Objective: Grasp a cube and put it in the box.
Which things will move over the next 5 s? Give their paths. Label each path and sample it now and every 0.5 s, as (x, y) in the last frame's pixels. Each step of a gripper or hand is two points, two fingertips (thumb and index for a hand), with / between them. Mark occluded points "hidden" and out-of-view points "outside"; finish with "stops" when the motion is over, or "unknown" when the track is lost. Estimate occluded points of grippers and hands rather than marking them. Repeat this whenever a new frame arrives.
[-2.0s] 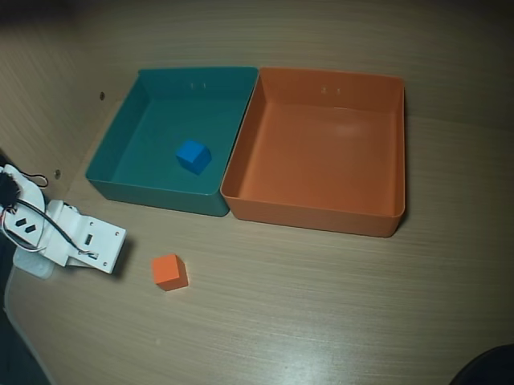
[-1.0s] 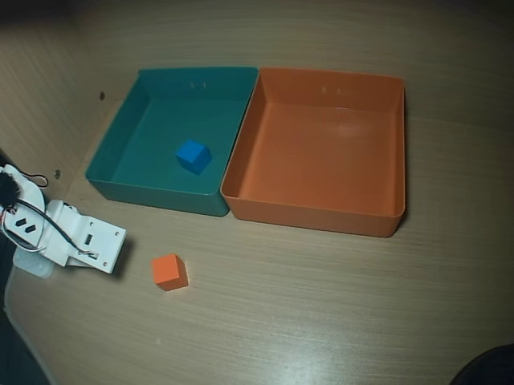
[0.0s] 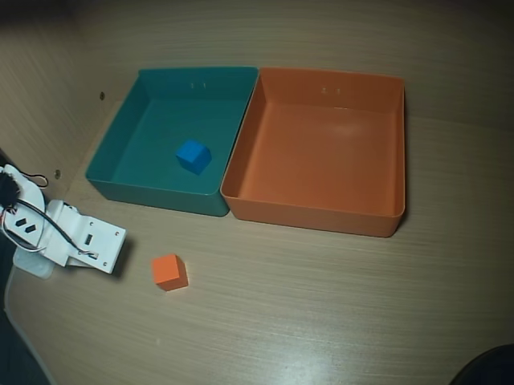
gripper: (105, 269)/(105, 269) (105, 269)/(105, 269) (102, 268)/(102, 268) (101, 242)/(101, 242) (115, 245)/(115, 245) (151, 266)/(151, 266) (159, 271)/(159, 271) (162, 271)/(162, 271) (166, 276)/(163, 254) (168, 274)/(162, 217) (180, 297)/(175, 240)

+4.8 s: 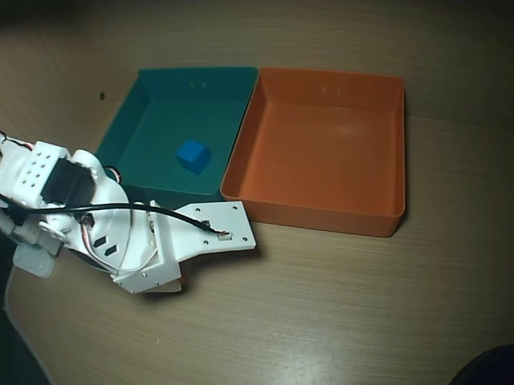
orange cube: (170, 272) hidden hidden hidden (186, 250) (217, 137) (259, 128) (275, 156) (278, 159) stops
human hand: outside outside outside outside outside outside outside outside outside (223, 269)/(241, 253) (274, 173)/(298, 148)
gripper: (182, 289)/(176, 232) (178, 301)/(173, 244) (182, 299)/(177, 255) (183, 300)/(180, 277) (193, 283)/(194, 257) (223, 133)/(226, 104) (285, 152)/(283, 129) (284, 170)/(281, 148) (280, 168)/(280, 114) (272, 104)/(266, 48) (269, 97)/(263, 41)

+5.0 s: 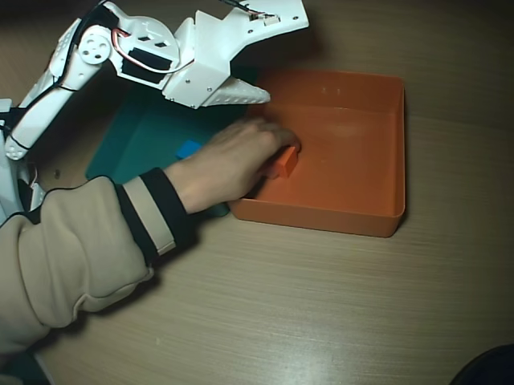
orange cube: (281, 160) (255, 245) (239, 296) (239, 296) (239, 296) (239, 296) hidden hidden hidden hidden hidden
gripper: (269, 97)/(263, 41) (269, 97)/(263, 40) (269, 97)/(263, 41) (271, 151)/(271, 85) (219, 269)/(237, 194) (221, 299)/(238, 228) (239, 310)/(254, 242) (236, 327)/(253, 261) (237, 329)/(249, 280) (237, 329)/(243, 304) (249, 257)/(253, 226)

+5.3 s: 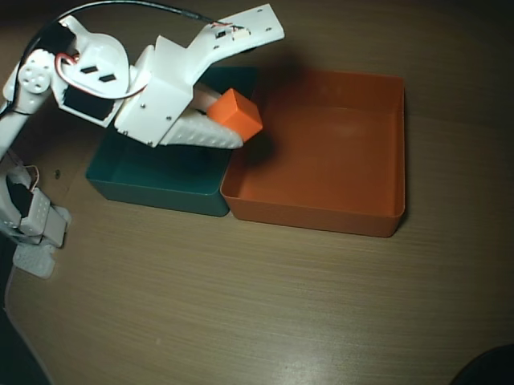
orange cube: (234, 116) (266, 126) (292, 135) (295, 141) (299, 150) stops
gripper: (247, 140)/(244, 118) (270, 128)/(261, 112) (303, 151)/(293, 135) (299, 150)/(281, 108) (298, 150)/(281, 107) (302, 152)/(291, 125) (300, 151)/(300, 151) (269, 136)/(269, 136) (181, 207)/(181, 207) (127, 262)/(127, 262) (125, 267)/(125, 267)

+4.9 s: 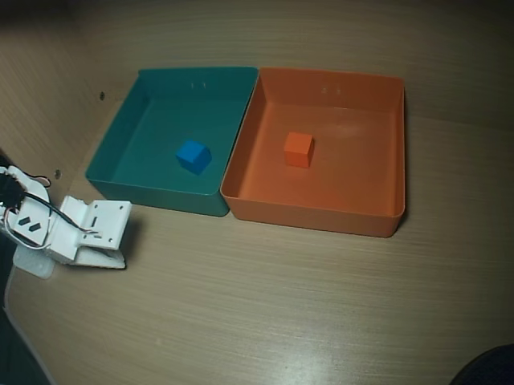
gripper: (127, 269)/(127, 269) (105, 267)/(105, 267) stops

